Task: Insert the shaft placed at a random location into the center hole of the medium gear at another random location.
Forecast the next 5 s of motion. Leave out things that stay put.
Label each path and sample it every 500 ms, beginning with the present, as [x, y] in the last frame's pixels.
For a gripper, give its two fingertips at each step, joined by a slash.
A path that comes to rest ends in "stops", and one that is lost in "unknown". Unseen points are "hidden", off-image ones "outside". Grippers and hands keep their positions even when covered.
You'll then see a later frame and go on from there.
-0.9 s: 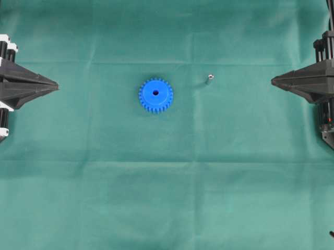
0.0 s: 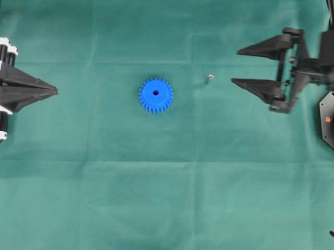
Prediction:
small metal shaft: [210, 79] [210, 79] [210, 79] [210, 79] [210, 79] [210, 76] [209, 73] [202, 73] [170, 80] [154, 84] [153, 87]
robot's right gripper: [229, 82]/[235, 48] [208, 86]/[215, 58] [204, 88]/[211, 64] [204, 83]/[208, 68] [205, 77]/[206, 73] [205, 71]/[207, 66] [206, 70]/[207, 65] [198, 69]/[199, 65] [161, 80]/[162, 76] [146, 82]/[147, 77] [147, 84]/[148, 80]

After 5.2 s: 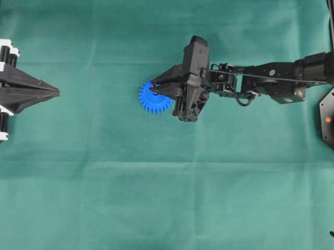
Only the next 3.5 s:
robot's right gripper: [148, 87]/[149, 82] [148, 89]/[149, 84] [148, 92]/[149, 87] [148, 92]/[149, 87] [146, 103]/[151, 76] [147, 93]/[152, 63] [158, 92]/[163, 63] [194, 95]/[199, 64]

